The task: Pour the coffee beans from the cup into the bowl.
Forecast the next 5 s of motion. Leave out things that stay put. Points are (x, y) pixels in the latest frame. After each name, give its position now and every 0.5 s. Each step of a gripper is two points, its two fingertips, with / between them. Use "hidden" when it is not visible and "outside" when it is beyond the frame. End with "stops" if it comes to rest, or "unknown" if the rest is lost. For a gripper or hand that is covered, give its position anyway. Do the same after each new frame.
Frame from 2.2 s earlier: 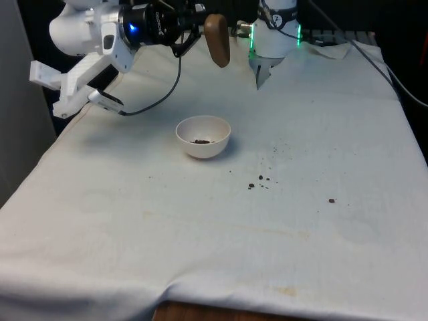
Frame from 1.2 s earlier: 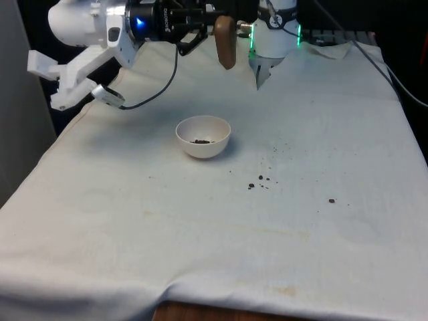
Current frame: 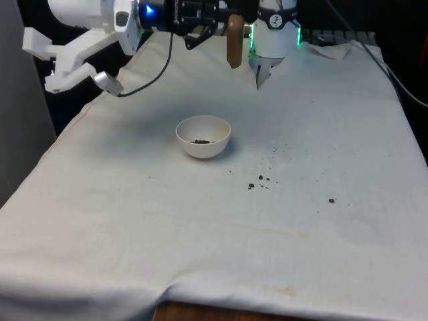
brown wooden cup: (235, 41) (239, 41) (242, 45) (243, 52) (243, 60) (243, 68) (243, 75) (242, 83) (241, 89) (244, 94) (249, 98)
black two-finger gripper: (234, 18)/(237, 12) (239, 19)/(243, 13) (243, 23)/(247, 17) (245, 30)/(249, 25) (245, 39)/(252, 34) (246, 48)/(254, 43) (247, 56)/(255, 52) (246, 65)/(255, 60) (246, 71)/(256, 68) (250, 77)/(260, 74) (255, 81)/(266, 79)

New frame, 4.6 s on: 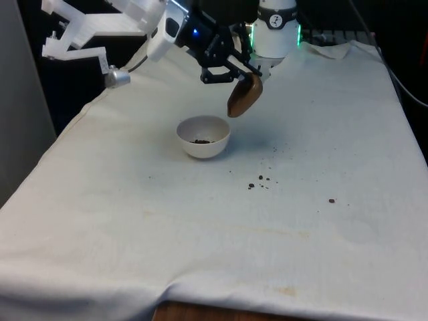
brown wooden cup: (245, 95) (250, 99) (255, 104) (257, 108) (261, 112) (267, 117) (267, 121) (263, 124) (259, 128) (257, 131) (262, 134)
black two-finger gripper: (251, 78)/(261, 75) (256, 82)/(267, 80) (261, 89)/(273, 87) (263, 92)/(275, 91) (268, 97)/(281, 95) (273, 103)/(286, 101) (275, 108)/(287, 107) (274, 112)/(285, 111) (271, 117)/(281, 115) (270, 122)/(279, 121) (276, 127)/(284, 127)

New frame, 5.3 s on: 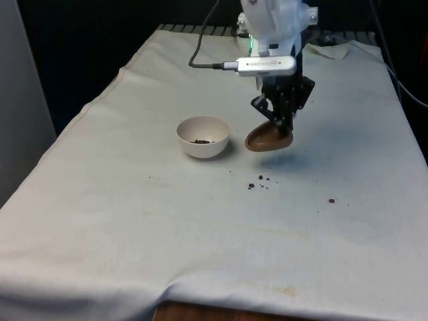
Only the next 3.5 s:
brown wooden cup: (269, 136) (269, 144) (266, 148) (263, 156) (263, 160) (263, 164) stops
black two-finger gripper: (282, 131)/(291, 130) (282, 140)/(291, 138) (280, 146)/(288, 144) (276, 154)/(285, 152) (271, 156)/(290, 150) (265, 158)/(295, 148) (262, 155)/(298, 142) (263, 144)/(300, 132)

